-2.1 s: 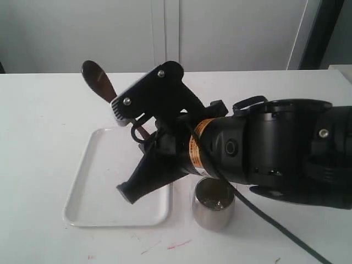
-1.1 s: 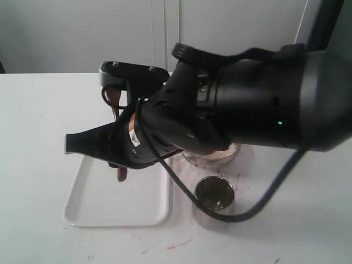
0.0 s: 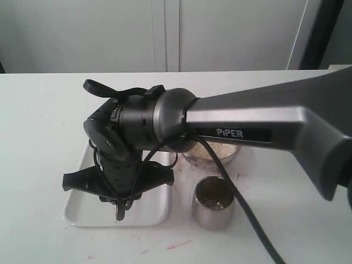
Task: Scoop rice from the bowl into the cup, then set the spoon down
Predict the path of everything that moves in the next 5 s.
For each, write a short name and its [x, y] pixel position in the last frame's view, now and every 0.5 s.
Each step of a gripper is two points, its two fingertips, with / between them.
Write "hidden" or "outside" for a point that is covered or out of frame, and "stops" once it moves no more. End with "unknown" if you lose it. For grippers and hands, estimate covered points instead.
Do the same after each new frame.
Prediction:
brown wooden spoon: [118, 177] [117, 172] [120, 169] [127, 170] [130, 171] [131, 176] [131, 183] [131, 184] stops
robot's right gripper: [115, 201]/[125, 200] [118, 199]/[128, 199] [114, 189]/[124, 189] [126, 190]/[136, 191] [130, 194]/[140, 194] [130, 197]/[140, 196] [131, 210]/[140, 209] [122, 210]/[146, 208] [111, 190]/[138, 190] [118, 101]/[118, 101] outside

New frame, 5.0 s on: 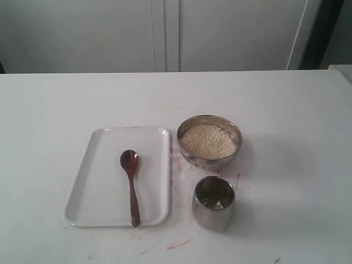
robot's right gripper: outside outside outside outside outside [335, 212]/[335, 212] [300, 250]/[300, 250] [298, 255]/[298, 255] [298, 255]/[298, 255] [325, 215]/[325, 215] outside

